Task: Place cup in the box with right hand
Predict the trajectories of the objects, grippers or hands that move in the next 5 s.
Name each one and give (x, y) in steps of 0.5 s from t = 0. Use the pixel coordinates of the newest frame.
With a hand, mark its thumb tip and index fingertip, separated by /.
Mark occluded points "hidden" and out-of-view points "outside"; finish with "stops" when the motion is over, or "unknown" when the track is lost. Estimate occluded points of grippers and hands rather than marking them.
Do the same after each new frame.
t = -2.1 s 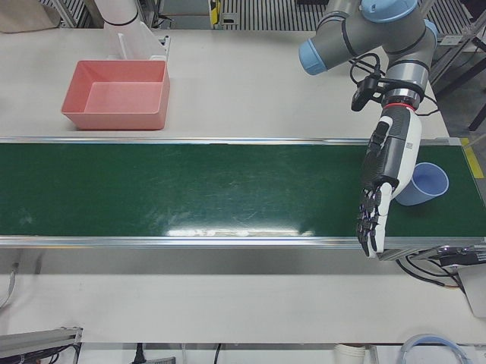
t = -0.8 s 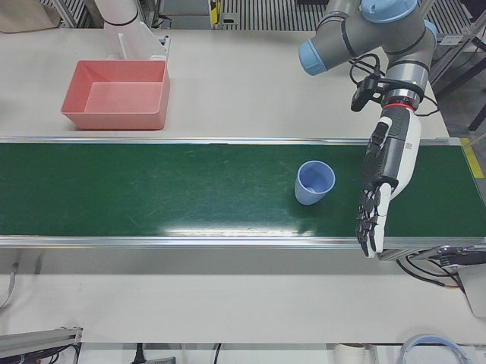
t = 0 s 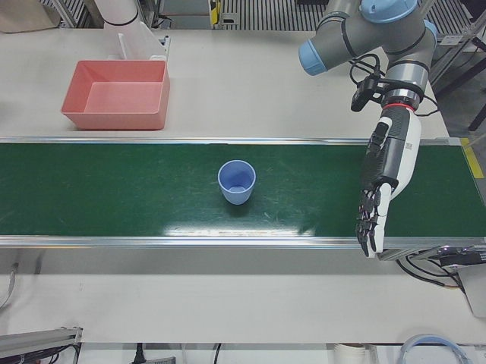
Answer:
blue plastic cup: (237, 182) (195, 182) (150, 182) (106, 181) (64, 181) (22, 181) (3, 180) hidden hidden hidden hidden

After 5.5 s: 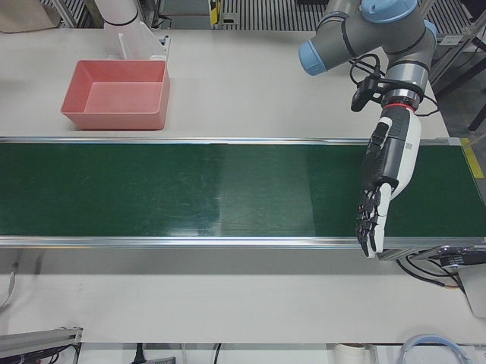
blue plastic cup: hidden hidden hidden (83, 75) (91, 95) (93, 105) (89, 106) stops
left robot hand: outside outside outside (94, 53)/(98, 75) (92, 41)/(92, 74) (91, 35)/(90, 73) outside outside outside outside outside

